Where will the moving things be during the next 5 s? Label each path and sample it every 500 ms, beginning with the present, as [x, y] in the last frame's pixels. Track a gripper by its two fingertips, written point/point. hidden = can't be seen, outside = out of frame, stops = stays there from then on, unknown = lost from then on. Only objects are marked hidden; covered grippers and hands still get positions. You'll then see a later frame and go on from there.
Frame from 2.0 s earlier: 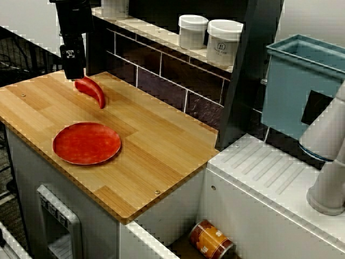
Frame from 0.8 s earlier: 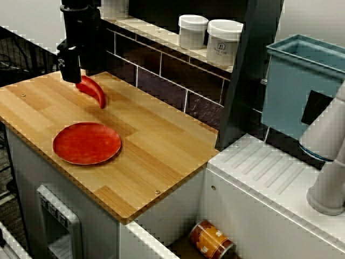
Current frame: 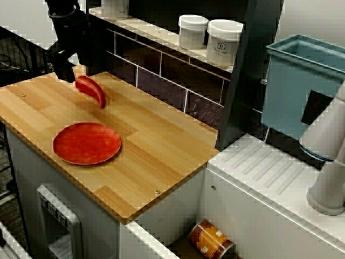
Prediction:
red chili pepper: [91, 90] [91, 90] [91, 90] [91, 90] [91, 91] [91, 92] [86, 85] [76, 82] [73, 91] [75, 110] [85, 118]
black robot gripper: [68, 81]/[89, 69] [81, 83]/[100, 72] [82, 85]/[101, 74] [80, 87]/[100, 77] [80, 91]/[98, 82] [82, 94]/[98, 87] [78, 89]/[93, 83] [66, 88]/[82, 81] [64, 97]/[82, 91] [63, 113]/[85, 105] [65, 110]/[88, 101]

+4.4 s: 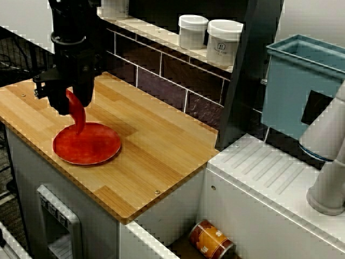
red chili pepper: [73, 108] [83, 116] [93, 124] [101, 131] [101, 131] [101, 131] [101, 136] [99, 139] [99, 141] [99, 142] [96, 133]
black robot gripper: [63, 114]/[84, 106] [65, 111]/[87, 102] [67, 108]/[90, 98] [67, 103]/[91, 91] [63, 101]/[84, 89] [69, 113]/[87, 99] [76, 133]/[95, 118] [80, 145]/[99, 128] [81, 151]/[101, 133] [84, 155]/[104, 136] [84, 146]/[101, 129]

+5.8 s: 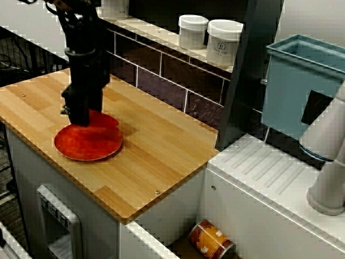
red chili pepper: [89, 117] [80, 83] [82, 73] [78, 82] [70, 81] [75, 84] [80, 87] [87, 93] [86, 100] [84, 107] [84, 111]
black robot gripper: [81, 126]/[95, 114] [70, 90]/[82, 81] [75, 80]/[87, 72] [70, 89]/[82, 79] [60, 89]/[72, 79] [66, 92]/[77, 81] [72, 96]/[82, 84] [79, 102]/[89, 90] [67, 98]/[77, 83] [50, 84]/[56, 69] [42, 76]/[42, 62]

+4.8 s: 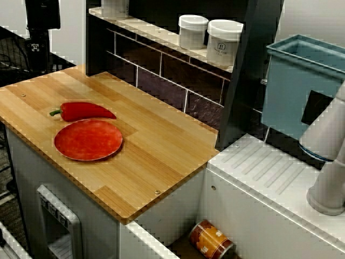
black robot gripper: [38, 72]/[41, 58] [48, 83]/[45, 70] [59, 95]/[52, 86] [68, 99]/[59, 89] [76, 104]/[66, 92] [83, 108]/[73, 96] [89, 118]/[80, 103] [84, 112]/[76, 97] [86, 113]/[78, 99] [89, 117]/[82, 103] [92, 120]/[87, 106]

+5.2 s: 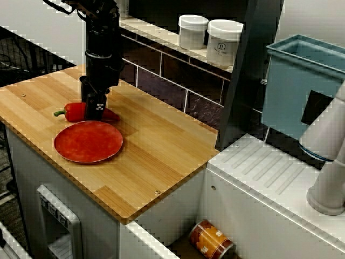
red chili pepper: [87, 113] [77, 111] [68, 94] [65, 90] [66, 97] [73, 112] [84, 136] [86, 137] stops
black robot gripper: [93, 122]/[88, 108] [82, 118]/[78, 104] [71, 103]/[75, 91] [67, 100]/[78, 90] [67, 109]/[83, 100] [72, 123]/[90, 114] [78, 125]/[98, 113] [68, 102]/[84, 90] [59, 83]/[70, 71] [54, 75]/[58, 62] [52, 77]/[56, 64]

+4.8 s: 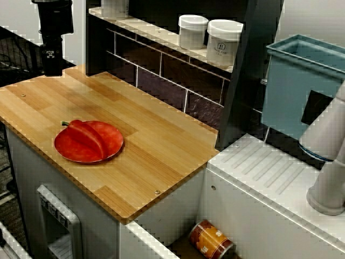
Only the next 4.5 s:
black robot gripper: [53, 76]/[56, 63] [52, 81]/[59, 68] [57, 100]/[74, 86] [66, 121]/[89, 103] [73, 134]/[99, 115] [77, 138]/[104, 121] [80, 142]/[110, 128] [87, 147]/[115, 133] [89, 144]/[111, 134] [91, 141]/[107, 134]

